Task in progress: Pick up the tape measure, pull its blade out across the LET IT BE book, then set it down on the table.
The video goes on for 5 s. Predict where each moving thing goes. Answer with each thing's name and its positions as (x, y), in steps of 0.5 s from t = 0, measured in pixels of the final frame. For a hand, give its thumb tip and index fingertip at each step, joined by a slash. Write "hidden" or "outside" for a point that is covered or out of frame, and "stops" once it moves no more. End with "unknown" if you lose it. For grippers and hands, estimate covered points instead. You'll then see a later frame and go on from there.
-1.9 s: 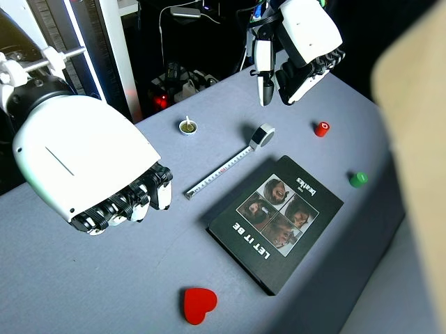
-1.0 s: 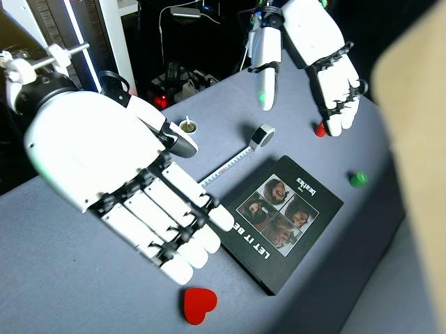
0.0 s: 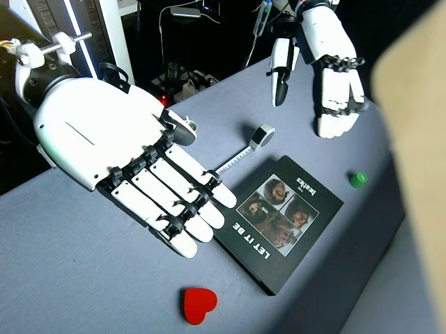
grey tape measure: (262, 136) (262, 136) (262, 136) (262, 136) (262, 136) (262, 136) (262, 136) (262, 136) (261, 134) (257, 129) (261, 127)
left robot hand: (191, 141)/(233, 204) (191, 142)/(233, 205) (192, 142)/(234, 205) (194, 141)/(236, 205) (193, 142)/(236, 206) (193, 142)/(237, 205) (193, 143)/(237, 205) (193, 143)/(237, 204) (193, 143)/(238, 203) (194, 143)/(238, 202) (197, 138)/(245, 194)
right robot hand: (277, 104)/(325, 136) (262, 107)/(292, 140) (255, 110)/(277, 142) (255, 114)/(274, 144) (255, 117)/(271, 147) (254, 120)/(269, 149) (256, 121)/(270, 150) (254, 123)/(267, 152) (253, 125)/(263, 149) (254, 125)/(257, 141) (259, 121)/(258, 141)

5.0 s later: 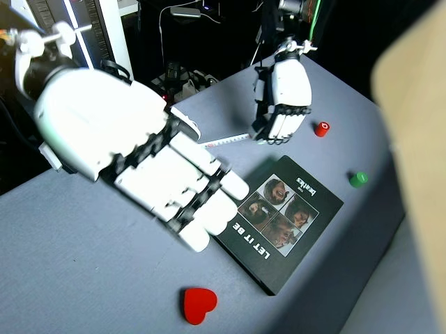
grey tape measure: (261, 127) (277, 129) (293, 131) (303, 132) (311, 132) (318, 134) (323, 134) stops
left robot hand: (197, 138)/(245, 194) (226, 139)/(273, 175) (248, 161)/(290, 196) (258, 172)/(296, 204) (262, 178)/(297, 203) (259, 166)/(287, 191) (265, 168)/(293, 184) (263, 174)/(287, 189) (265, 179)/(287, 195) stops
right robot hand: (259, 121)/(258, 141) (275, 122)/(275, 145) (287, 125)/(291, 151) (296, 126)/(302, 154) (303, 126)/(310, 153) (311, 127)/(317, 155) (316, 128)/(323, 155) stops

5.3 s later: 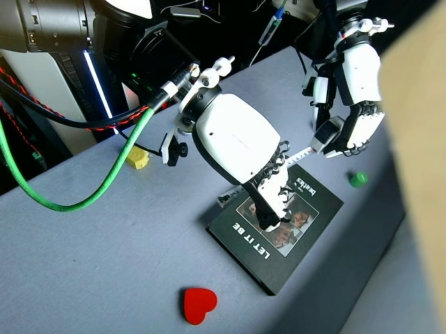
left robot hand: (263, 179)/(284, 192) (263, 179)/(283, 192) (265, 178)/(285, 191) (263, 179)/(280, 191) (261, 180)/(275, 191) (265, 180)/(277, 191) (266, 181)/(278, 191) (266, 181)/(279, 191) (265, 182)/(284, 194) stops

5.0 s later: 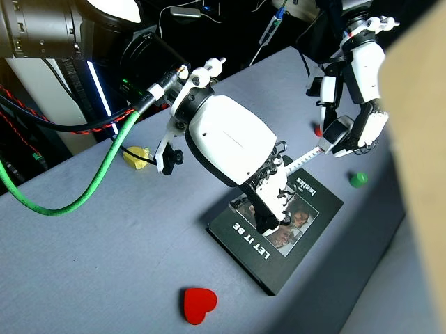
left robot hand: (265, 182)/(285, 197) (265, 182)/(285, 196) (266, 181)/(283, 194) (267, 180)/(278, 191) (264, 180)/(274, 191) (255, 183)/(265, 194) (246, 192)/(255, 203) (237, 202)/(246, 214) (225, 216)/(235, 228) (216, 227)/(226, 240) (209, 237)/(219, 250)

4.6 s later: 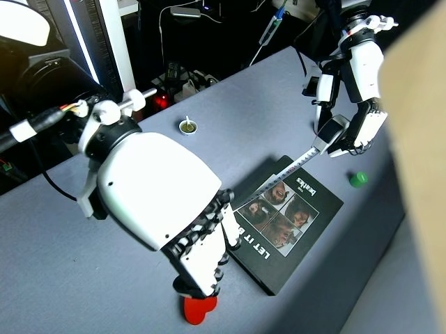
grey tape measure: (331, 134) (332, 133) (335, 132) (338, 132) (340, 140) (341, 146) (338, 150) (337, 152) (337, 152) (332, 152) (327, 153)
left robot hand: (214, 230)/(224, 242) (208, 238)/(218, 251) (203, 247)/(214, 261) (202, 253)/(213, 266) (213, 246)/(224, 253) (221, 239)/(233, 242) (215, 225)/(230, 238) (205, 193)/(229, 229) (206, 154)/(243, 212) (199, 145)/(234, 202) (195, 140)/(231, 196)
right robot hand: (321, 129)/(331, 155) (321, 129)/(332, 155) (324, 128)/(335, 154) (327, 129)/(338, 154) (329, 135)/(340, 160) (330, 141)/(341, 166) (328, 145)/(338, 169) (328, 147)/(337, 170) (328, 146)/(336, 169) (323, 147)/(332, 169) (318, 148)/(326, 169)

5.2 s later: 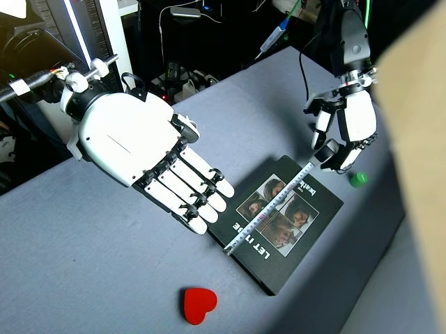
grey tape measure: (325, 153) (323, 154) (322, 154) (318, 138) (299, 120) (293, 123) (283, 129) (279, 131) (277, 133) (276, 140) (280, 145)
left robot hand: (195, 139)/(231, 194) (194, 139)/(231, 194) (194, 140)/(232, 193) (194, 145)/(229, 200) (184, 149)/(218, 204) (174, 141)/(208, 195) (174, 141)/(210, 193) (179, 144)/(217, 197) (179, 166)/(221, 218) (174, 167)/(215, 215) (175, 161)/(218, 207)
right robot hand: (315, 148)/(323, 169) (314, 149)/(323, 170) (312, 148)/(321, 170) (311, 133)/(318, 155) (293, 114)/(298, 137) (286, 118)/(291, 140) (276, 124)/(282, 145) (272, 127)/(277, 146) (270, 128)/(275, 148) (268, 134)/(281, 154) (284, 132)/(309, 157)

